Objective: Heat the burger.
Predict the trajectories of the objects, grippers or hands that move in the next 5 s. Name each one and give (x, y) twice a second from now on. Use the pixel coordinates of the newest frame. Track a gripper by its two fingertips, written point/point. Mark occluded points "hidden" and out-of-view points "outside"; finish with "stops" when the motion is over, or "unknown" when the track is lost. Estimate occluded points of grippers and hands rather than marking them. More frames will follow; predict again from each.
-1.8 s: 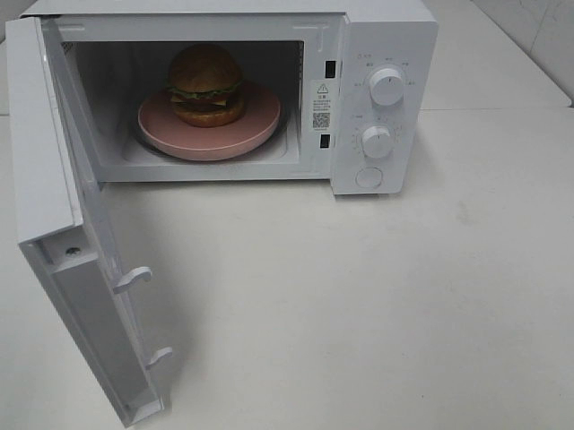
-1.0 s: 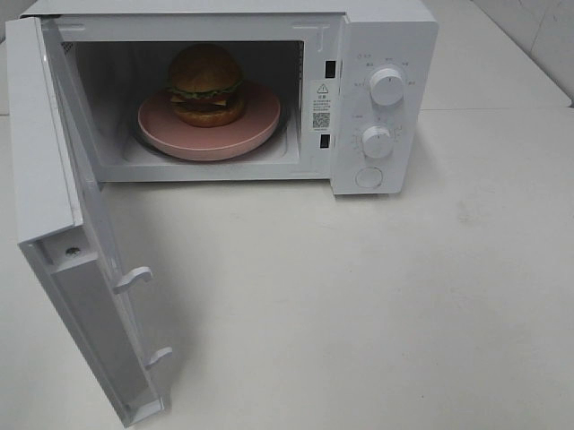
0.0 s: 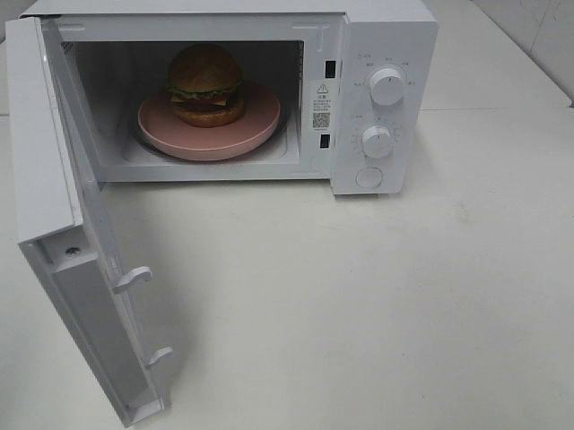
white microwave door: (76, 206) (76, 206) (76, 206) (76, 206) (76, 206) (81, 204) (134, 166) (187, 128) (190, 116) (190, 113) (190, 110)
left gripper: outside outside outside outside outside (43, 193)/(22, 165) (104, 163)/(58, 144) (164, 133)/(95, 124) (238, 107)/(180, 101) (295, 94)/(241, 89) (312, 99)/(264, 92)

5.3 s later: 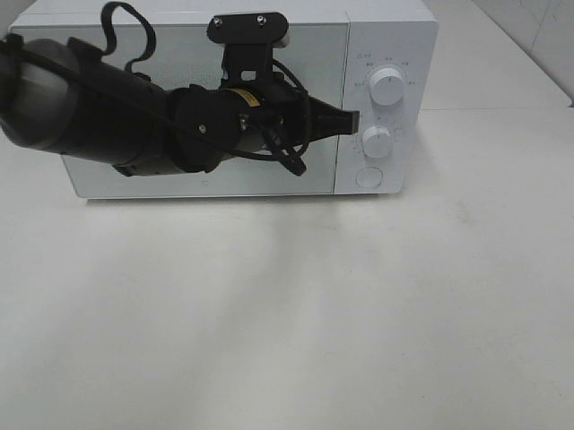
left gripper: (311, 105)/(267, 97) (356, 231)/(328, 229) (254, 220)/(189, 211) (173, 211)/(78, 196) outside outside outside outside outside outside outside

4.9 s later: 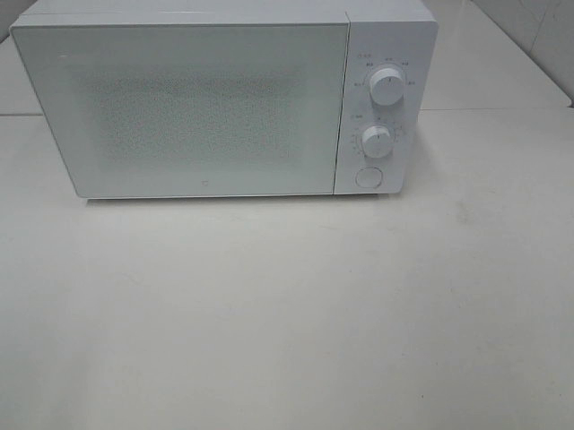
right gripper: outside outside outside (509, 95)/(567, 93) (485, 119)/(547, 120) (426, 151)/(495, 152) (378, 151)/(448, 153) (345, 133)/(413, 134) (342, 127)/(404, 129) (345, 137)/(399, 138) (357, 141)/(394, 141)

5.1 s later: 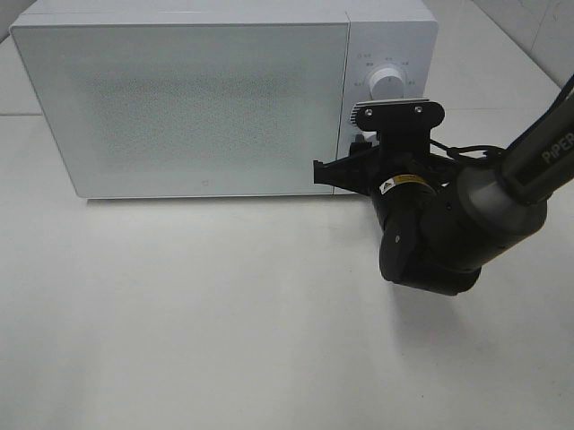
right gripper: (360, 142)/(393, 142) (362, 135)/(391, 149) (371, 126)/(383, 157) (376, 125)/(378, 158) (370, 121)/(372, 162) (363, 124)/(368, 179) (357, 143)/(362, 195) (341, 160)/(335, 199) (349, 175)/(331, 220) (440, 188)/(422, 236) (537, 239)/(554, 271)

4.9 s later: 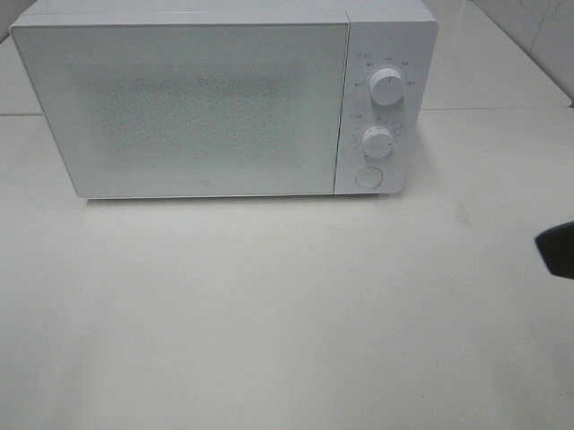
right gripper: (537, 239)/(554, 271) outside outside outside outside outside (538, 50)/(570, 56) (518, 72)/(559, 78) (483, 106)/(526, 115) (443, 137)/(475, 148) (397, 151)/(420, 162)

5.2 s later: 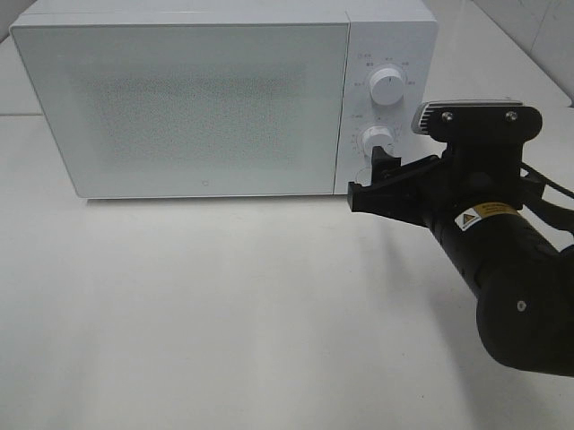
white microwave door: (190, 109) (190, 109) (190, 109) (190, 109) (190, 109) (190, 109) (190, 109) (190, 109) (190, 109) (166, 145) (143, 177)
right gripper: (378, 152)/(398, 163) (374, 148)/(402, 153) (370, 143)/(405, 143) (392, 178)/(399, 191) (388, 193)/(392, 204) (379, 187)/(381, 198) (371, 179)/(372, 189) (366, 174)/(367, 183) stops

